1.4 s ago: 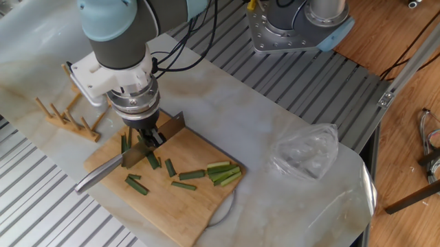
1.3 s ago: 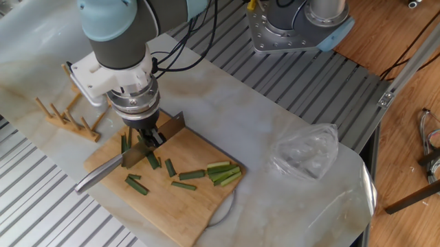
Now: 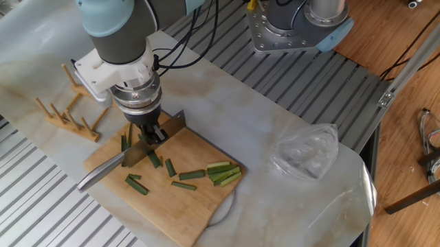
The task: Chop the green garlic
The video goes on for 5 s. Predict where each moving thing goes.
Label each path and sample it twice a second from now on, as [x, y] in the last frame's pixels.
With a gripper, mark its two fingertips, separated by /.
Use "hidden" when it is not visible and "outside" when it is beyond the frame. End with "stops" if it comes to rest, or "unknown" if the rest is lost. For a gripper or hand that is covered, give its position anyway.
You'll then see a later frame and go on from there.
steel cleaver: [135, 149] [141, 145] [144, 143] [144, 143] [142, 144] [137, 148] [133, 151] [130, 154] [130, 153] [133, 151] [136, 149]
green garlic leaf piece: [150, 152] [155, 148] [157, 146] [157, 146] [156, 147] [151, 150] [147, 153] stops
gripper: [159, 138]/[159, 137] [164, 135]/[164, 134] [162, 136]/[161, 136] [158, 138]/[157, 138] [153, 142]/[153, 142] [149, 145]/[148, 144] [147, 148]/[147, 148] [143, 150]/[143, 150] [146, 149]/[145, 149] [151, 145]/[151, 145] [156, 141]/[156, 141]

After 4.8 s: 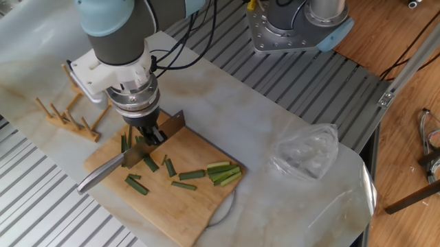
steel cleaver: [135, 150] [140, 147] [145, 145] [139, 142] [126, 139] [120, 135] [109, 131] [97, 127] [91, 123] [90, 120] [93, 118]
gripper: [154, 143]/[153, 142] [158, 139]/[158, 139] [162, 137]/[161, 137] [158, 136]/[157, 136] [145, 133]/[145, 132] [137, 127]/[137, 126] [127, 124]/[127, 123] [116, 119]/[115, 119] [111, 117]/[111, 117] [112, 115]/[112, 114] [116, 111]/[116, 110]

